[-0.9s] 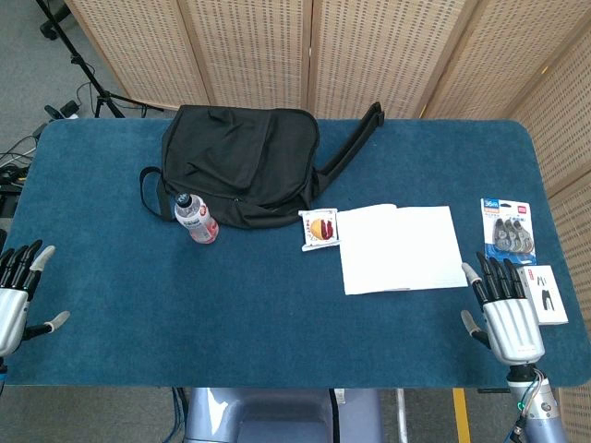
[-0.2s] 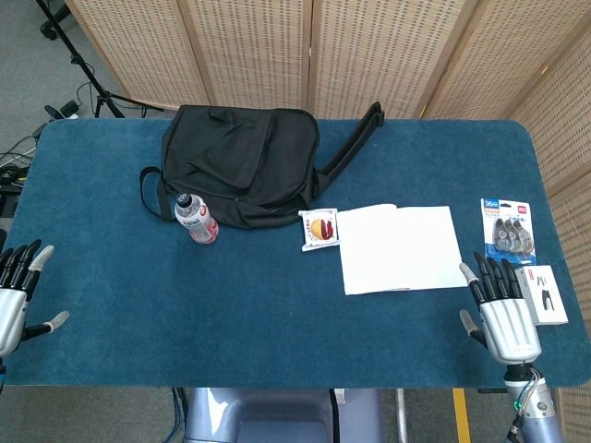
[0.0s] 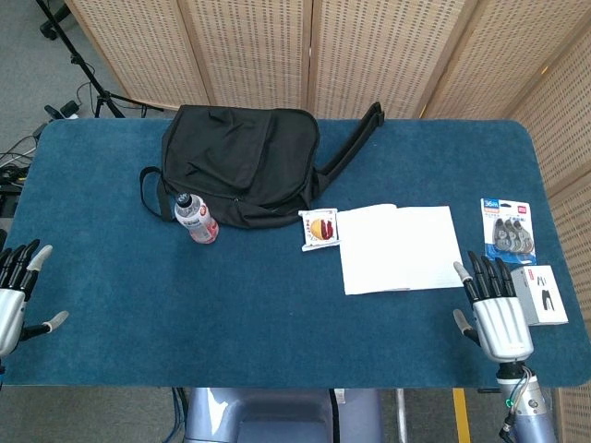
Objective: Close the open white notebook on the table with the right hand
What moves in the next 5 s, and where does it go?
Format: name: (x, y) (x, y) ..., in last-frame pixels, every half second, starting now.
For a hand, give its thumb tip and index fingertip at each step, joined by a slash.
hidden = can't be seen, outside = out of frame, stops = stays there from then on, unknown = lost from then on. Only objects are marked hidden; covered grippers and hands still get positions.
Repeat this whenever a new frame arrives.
white notebook: (402, 249) (402, 249) (402, 249) (402, 249) (402, 249) (402, 249) (402, 249) (402, 249) (402, 249) (404, 240) (415, 234)
left robot hand: (66, 314)/(50, 247) (67, 314)/(52, 247) (69, 315)/(54, 248) (71, 315)/(57, 248) (71, 315)/(57, 248) (72, 315)/(58, 248) (72, 315)/(58, 248) stops
right robot hand: (455, 311)/(455, 263) (429, 312)/(429, 258) (408, 307)/(411, 252) (395, 308)/(397, 254) (387, 301)/(387, 247) (384, 296)/(385, 243) (385, 294)/(387, 242) (384, 293)/(386, 241) (384, 293)/(388, 240) (392, 281)/(401, 234) (404, 273)/(416, 230)

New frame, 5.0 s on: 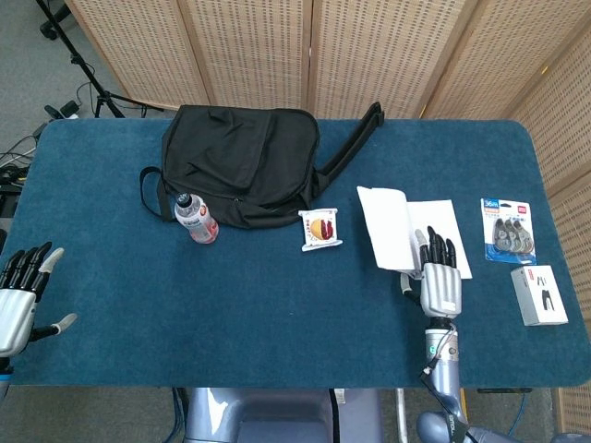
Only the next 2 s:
white notebook: (415, 234) (428, 233) (432, 232) (433, 236) (433, 238)
right robot hand: (404, 273)/(416, 230) (409, 268)/(431, 228) (429, 254)/(457, 213) (448, 275)/(461, 229) (459, 288)/(463, 238)

